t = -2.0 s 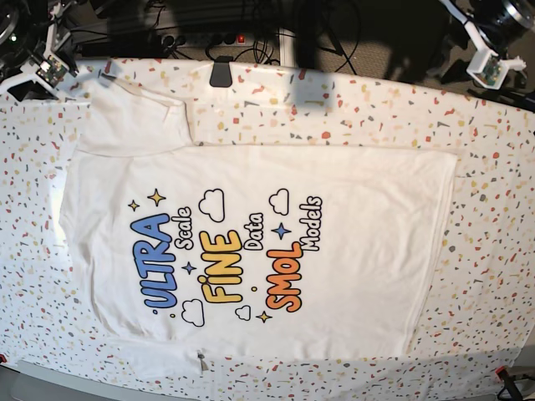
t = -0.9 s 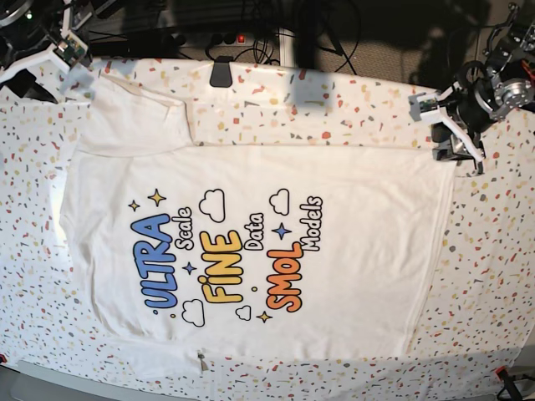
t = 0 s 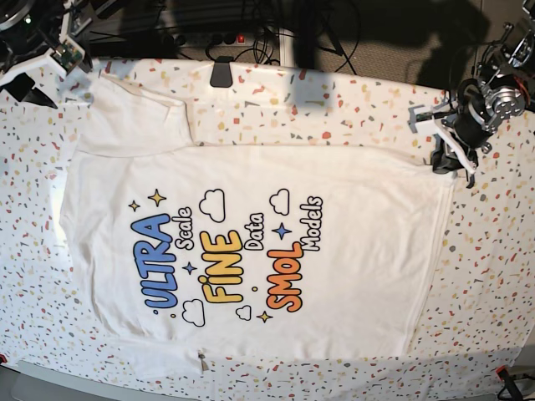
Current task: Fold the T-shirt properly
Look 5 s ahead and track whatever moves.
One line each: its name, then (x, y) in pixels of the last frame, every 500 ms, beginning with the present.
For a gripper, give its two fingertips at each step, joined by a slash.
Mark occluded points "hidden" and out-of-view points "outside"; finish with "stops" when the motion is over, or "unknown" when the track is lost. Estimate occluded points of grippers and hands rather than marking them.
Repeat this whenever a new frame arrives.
robot's left gripper: (434, 156)/(434, 155) (434, 155)/(434, 154) (434, 155)/(434, 154) (433, 155)/(433, 154) (433, 155)/(433, 154) (433, 155)/(433, 154) (433, 164)/(433, 164) (434, 172)/(434, 171) (439, 165)/(439, 164) (444, 155)/(444, 154) (440, 169)/(440, 168)
robot's right gripper: (95, 65)/(69, 100) (132, 63)/(111, 92) (146, 69)/(120, 96) (122, 80)/(100, 107) (119, 87)/(104, 105) (123, 90)/(123, 91) (121, 117)/(120, 118) (122, 168)/(121, 168) (120, 168)/(119, 168) (118, 165)/(117, 165) (125, 168)/(124, 168)

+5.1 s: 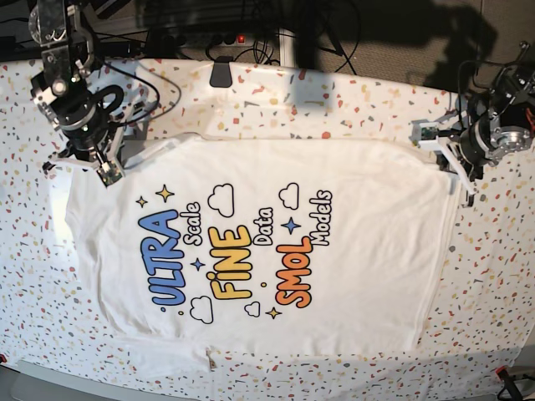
white printed T-shirt: (257, 243) (258, 252) (256, 263) (254, 271) (254, 271) (254, 271) (254, 274) (254, 275) (253, 278) stops
robot's left gripper: (439, 170)/(439, 169) (428, 208)/(428, 207) (431, 235)/(431, 234) (419, 245)/(419, 244) (414, 251)/(414, 250) (409, 265)/(408, 264) (409, 271)/(409, 271) (423, 267)/(423, 266) (424, 271)/(423, 271) (424, 271)/(424, 271) (429, 301)/(414, 277)
robot's right gripper: (124, 174)/(123, 174) (116, 229)/(116, 230) (129, 263)/(129, 263) (125, 266)/(124, 267) (137, 266)/(137, 267) (138, 271)/(137, 271) (125, 286)/(125, 287) (136, 282)/(135, 283) (122, 290)/(121, 291) (112, 288)/(112, 289) (114, 288)/(113, 288)

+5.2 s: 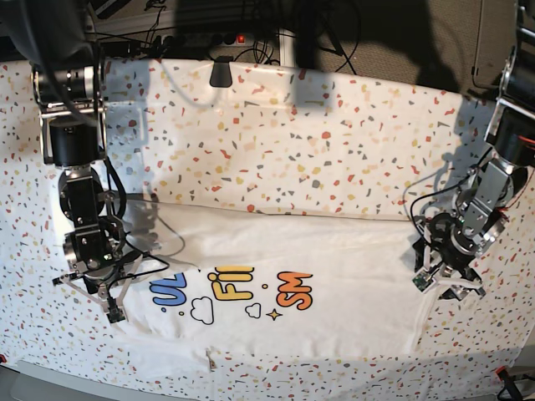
robot's left gripper: (435, 298)/(416, 275) (435, 297)/(417, 274) (441, 292)/(421, 271) (423, 274)/(407, 247) (418, 238)/(408, 209) (423, 233)/(415, 209) (415, 234)/(410, 217) (410, 223)/(410, 222) (409, 224)/(408, 223) (412, 223)/(412, 222) (420, 224)/(420, 223)
robot's right gripper: (116, 288)/(115, 288) (132, 296)/(104, 306) (120, 286)/(94, 300) (98, 247)/(81, 270) (129, 181)/(123, 210) (147, 186)/(141, 214) (141, 187)/(135, 214) (154, 201)/(152, 209) (151, 204)/(151, 205) (149, 205)/(148, 206) (156, 181)/(156, 182)

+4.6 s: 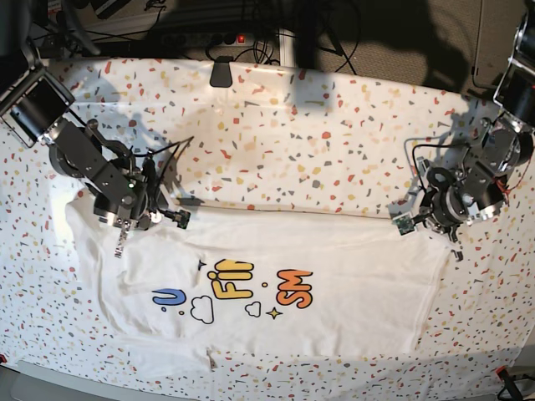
white printed T-shirt: (253, 278) (254, 267) (260, 241) (268, 208) (271, 194) (275, 188) (280, 188) (284, 187) stops
robot's left gripper: (415, 222)/(414, 221) (426, 227)/(426, 226) (436, 186)/(436, 185) (450, 162)/(450, 161) (462, 137)/(462, 136) (465, 135)/(464, 134) (456, 127)/(456, 126) (465, 129)/(465, 128) (459, 118)/(459, 117) (471, 120)/(469, 112) (480, 175)/(477, 167)
robot's right gripper: (150, 204)/(149, 204) (154, 174)/(154, 175) (152, 137)/(152, 138) (149, 107)/(149, 108) (146, 86)/(146, 87) (133, 90)/(132, 91) (133, 91)/(133, 91) (135, 93)/(135, 93) (147, 89)/(147, 90) (151, 87)/(145, 100) (160, 122)/(152, 135)

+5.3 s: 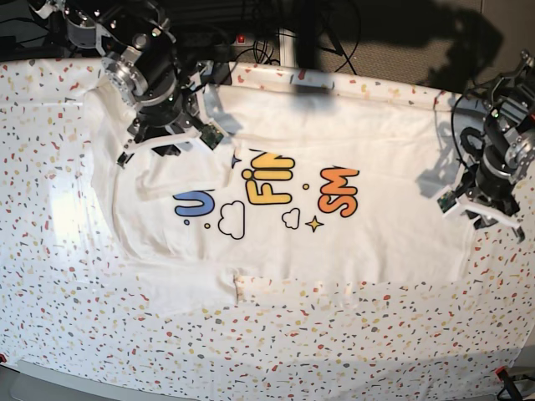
robot's left gripper: (475, 225)/(470, 215) (478, 298)/(470, 292) (457, 267)/(449, 266) (481, 287)/(473, 286) (463, 266)/(447, 262) (469, 258)/(449, 255) (458, 251)/(439, 250) (465, 274)/(446, 272) (460, 243)/(441, 241) (454, 250)/(435, 250) (445, 260)/(444, 260)
robot's right gripper: (190, 143)/(181, 155) (201, 180)/(188, 190) (212, 161)/(199, 170) (213, 154)/(200, 163) (214, 154)/(200, 163) (210, 149)/(196, 158) (210, 147)/(196, 156) (210, 147)/(196, 156) (208, 144)/(194, 153) (208, 144)/(194, 153) (216, 177)/(202, 185)

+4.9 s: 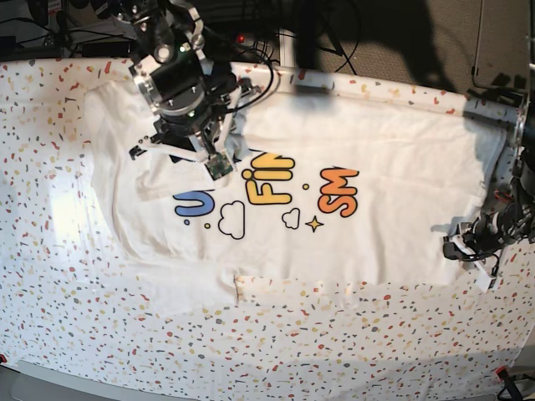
white printed T-shirt: (285, 186) (284, 189) (284, 190) (284, 190) (285, 192) (286, 194) (290, 195) (305, 194) (319, 192) (323, 187) (326, 175)
robot's left gripper: (445, 258)/(444, 258) (445, 267)/(445, 267) (446, 267)/(446, 267) (447, 269)/(446, 269) (447, 269)/(446, 269) (448, 274)/(447, 274) (451, 275)/(450, 275) (477, 270)/(477, 270) (490, 273)/(489, 273) (480, 254)/(479, 254) (517, 246)/(516, 246)
robot's right gripper: (220, 158)/(206, 167) (160, 251)/(133, 253) (144, 263)/(121, 262) (139, 262)/(118, 259) (144, 242)/(124, 238) (139, 235)/(138, 235) (154, 236)/(153, 236) (152, 225)/(151, 226) (158, 239)/(157, 239) (164, 213)/(163, 214) (156, 210)/(155, 211)

